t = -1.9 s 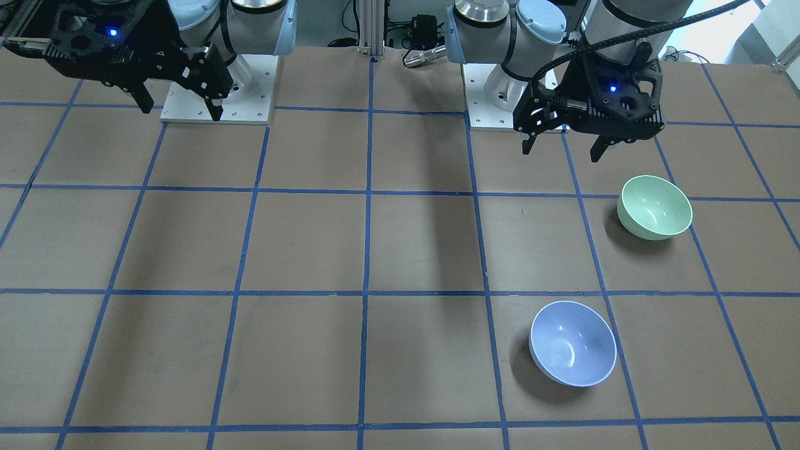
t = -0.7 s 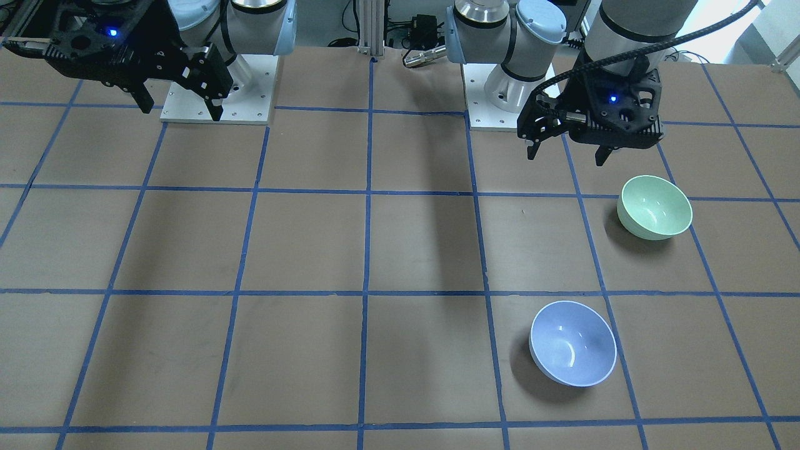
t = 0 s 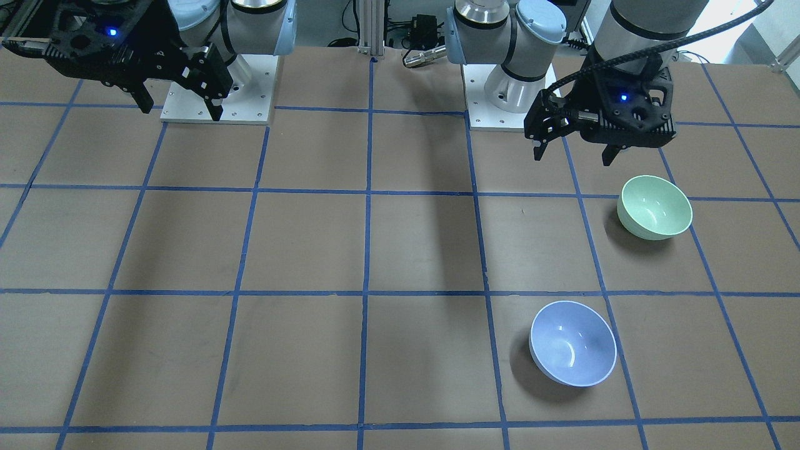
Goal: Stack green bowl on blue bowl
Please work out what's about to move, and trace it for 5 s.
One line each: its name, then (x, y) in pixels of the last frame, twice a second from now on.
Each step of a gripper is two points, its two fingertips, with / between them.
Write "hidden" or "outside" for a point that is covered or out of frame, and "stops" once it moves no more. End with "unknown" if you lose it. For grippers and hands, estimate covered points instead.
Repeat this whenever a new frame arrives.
robot's left gripper: (600, 162)/(537, 157) (629, 166)/(568, 165) (685, 178)/(629, 178) (723, 192)/(674, 191) (743, 204)/(698, 199) (727, 220)/(687, 213) (707, 220)/(671, 212) (700, 219)/(665, 211) (689, 220)/(656, 211) (681, 221)/(651, 213) (667, 220)/(661, 219)

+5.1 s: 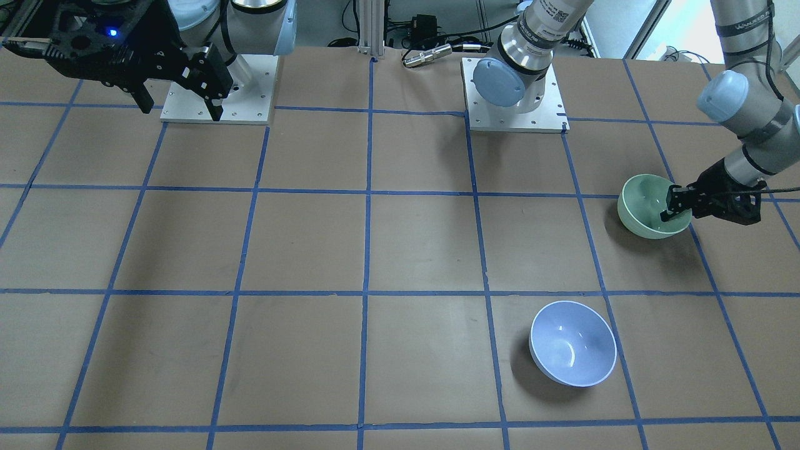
green bowl: (655, 206) (663, 210) (670, 214) (671, 224) (650, 254) (630, 281) (610, 308) (599, 324) (594, 335) (595, 338) (576, 341)
robot's left gripper: (667, 220)/(662, 219) (671, 220)/(666, 219) (686, 222)/(682, 221) (695, 239)/(691, 238) (671, 269)/(667, 268) (648, 290)/(644, 290) (626, 314)/(622, 314) (612, 328)/(608, 328) (612, 337)/(608, 337) (614, 340)/(610, 340) (622, 337)/(601, 338)

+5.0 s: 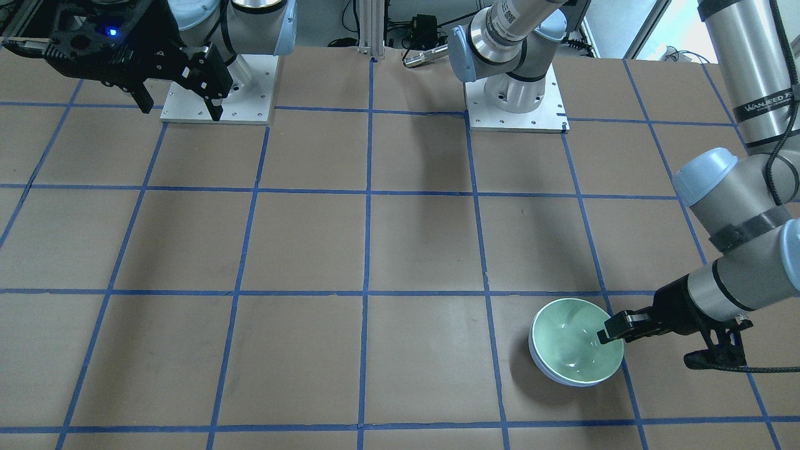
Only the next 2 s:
robot's left gripper: (622, 337)/(601, 338) (648, 315)/(604, 316) (635, 255)/(577, 253) (600, 210)/(540, 204) (588, 193)/(529, 186)

